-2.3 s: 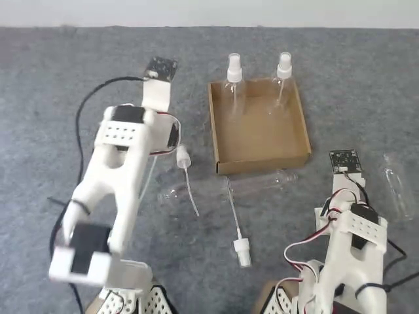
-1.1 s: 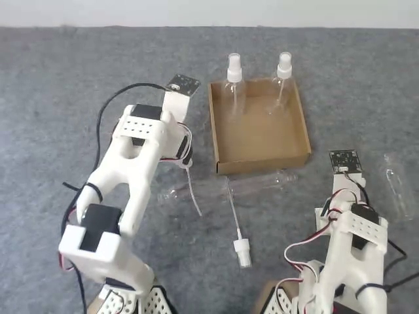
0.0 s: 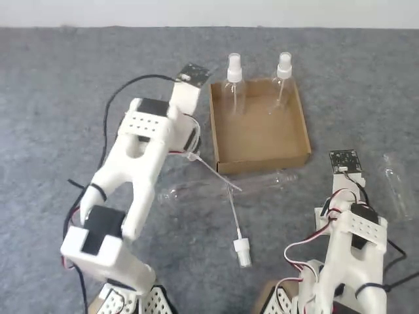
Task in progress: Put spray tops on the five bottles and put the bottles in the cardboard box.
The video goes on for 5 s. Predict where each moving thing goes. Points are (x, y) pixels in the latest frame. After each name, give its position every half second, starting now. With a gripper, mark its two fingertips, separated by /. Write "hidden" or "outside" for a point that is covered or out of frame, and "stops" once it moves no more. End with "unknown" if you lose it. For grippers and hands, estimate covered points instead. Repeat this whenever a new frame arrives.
white spray top with tube: (204, 166) (206, 164) (205, 163) (193, 158) (183, 154) (180, 150) stops
left gripper: (182, 154)/(188, 148) (182, 152)/(188, 146) (179, 149)/(186, 144) (170, 145)/(177, 143) (157, 137)/(165, 139) (136, 130)/(145, 132) (129, 165)/(138, 167) (133, 190)/(142, 191) stops
right gripper: (325, 216)/(334, 216) (325, 216)/(334, 216) (325, 216)/(334, 216) (325, 216)/(334, 216) (325, 216)/(334, 216) (325, 216)/(334, 216) (316, 212)/(325, 212) (264, 221)/(275, 216) (232, 239)/(247, 231) (228, 247)/(247, 239) (231, 251)/(250, 243)

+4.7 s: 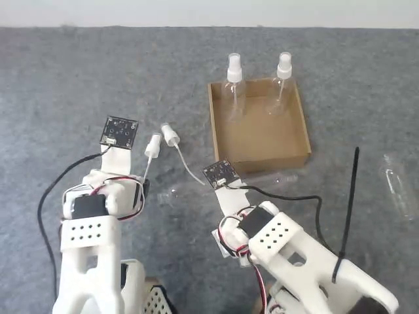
white spray top with tube: (239, 230) (239, 230) (239, 230) (232, 205) (225, 181) (219, 163) (215, 154) (210, 146) (208, 142) stops
right gripper: (229, 249)/(249, 241) (232, 252)/(250, 245) (235, 251)/(247, 246) (227, 226)/(239, 220) (219, 200)/(231, 194) (211, 183)/(224, 175) (205, 176)/(221, 167) (198, 169)/(217, 158) (249, 149)/(270, 140) (357, 152)/(377, 150) (371, 171)/(395, 167)

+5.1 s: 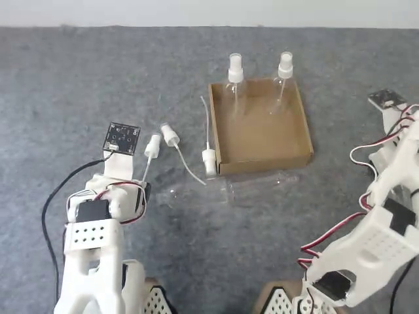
white spray top with tube: (148, 169) (148, 169) (148, 169) (148, 169) (142, 168) (133, 166) hidden hidden hidden hidden hidden
left gripper: (136, 194)/(145, 196) (136, 194)/(145, 196) (135, 163)/(149, 165) (137, 140)/(156, 142) (141, 140)/(155, 143) (136, 142)/(148, 144) (131, 160)/(142, 162) (129, 178)/(140, 180) (129, 178)/(141, 180) (128, 175)/(140, 176) (120, 150)/(134, 151)
right gripper: (373, 175)/(398, 170) (368, 183)/(401, 176) (360, 189)/(398, 182) (355, 194)/(396, 186) (356, 195)/(396, 187) (356, 195)/(396, 187) (358, 190)/(398, 182) (360, 187)/(399, 179) (359, 193)/(394, 183) (361, 185)/(387, 178) (332, 154)/(357, 148)

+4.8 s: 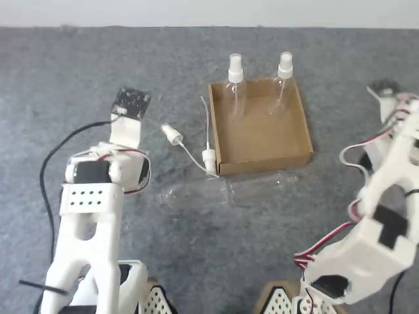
white spray top with tube: hidden (109, 164) (113, 132) (122, 110) (129, 104) (139, 114) (155, 131) (170, 148) (173, 151) (176, 150) (177, 129)
clear plastic bottle: hidden hidden (183, 185) (179, 184) (178, 184) (179, 182) (182, 177) (184, 173) (184, 173) (183, 169) (184, 151)
left gripper: (127, 169)/(139, 171) (110, 120)/(125, 122) (99, 91)/(120, 90) (100, 71)/(123, 67) (105, 62)/(128, 57) (117, 72)/(140, 69) (136, 92)/(159, 92) (155, 112)/(177, 115) (148, 109)/(169, 113) (144, 110)/(165, 114) (152, 122)/(177, 132)
right gripper: (362, 167)/(386, 162) (287, 134)/(312, 128) (199, 178)/(223, 159) (160, 192)/(182, 166) (158, 191)/(179, 163) (159, 190)/(181, 161) (159, 185)/(183, 157) (159, 181)/(185, 152) (159, 180)/(184, 152) (159, 175)/(185, 149) (161, 154)/(190, 133)

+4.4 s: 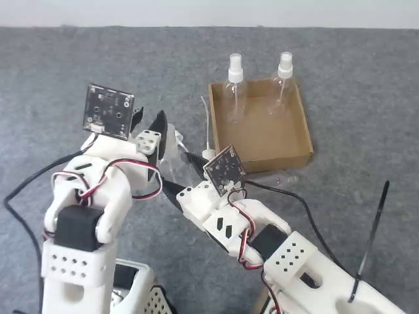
white spray top with tube: (175, 154) (176, 133) (177, 112) (178, 90) (206, 98) (240, 89) (238, 99) (239, 105) stops
clear plastic bottle: (183, 173) (184, 155) (185, 137) (186, 120) (210, 124) (241, 111) (238, 116) (238, 122) stops
left gripper: (142, 107)/(162, 111) (151, 120)/(175, 128) (159, 133)/(187, 146) (168, 145)/(199, 164) (169, 146)/(192, 160) (162, 145)/(172, 148) (154, 142)/(158, 143) stops
right gripper: (158, 179)/(184, 152) (161, 158)/(189, 136) (163, 138)/(194, 121) (165, 118)/(198, 105) (189, 123)/(221, 110) (223, 108)/(253, 100) (225, 111)/(251, 105) (225, 117)/(250, 111) stops

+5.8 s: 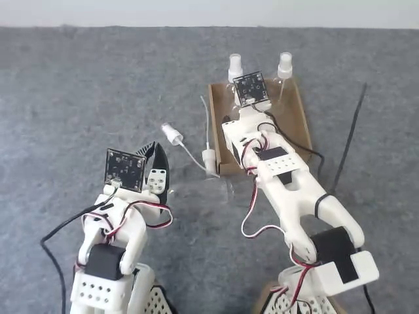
clear plastic bottle: (263, 185) (263, 185) (263, 185) (263, 185) (263, 185) (263, 185) (263, 185) (264, 186) (272, 186) (308, 186) (308, 181)
right gripper: (225, 117)/(255, 111) (225, 118)/(256, 111) (225, 118)/(256, 111) (231, 132)/(258, 122) (241, 155)/(261, 139) (252, 179)/(265, 157) (254, 194)/(265, 168) (256, 200)/(264, 176) (266, 198)/(272, 177) (305, 198)/(312, 176) (314, 191)/(318, 170)

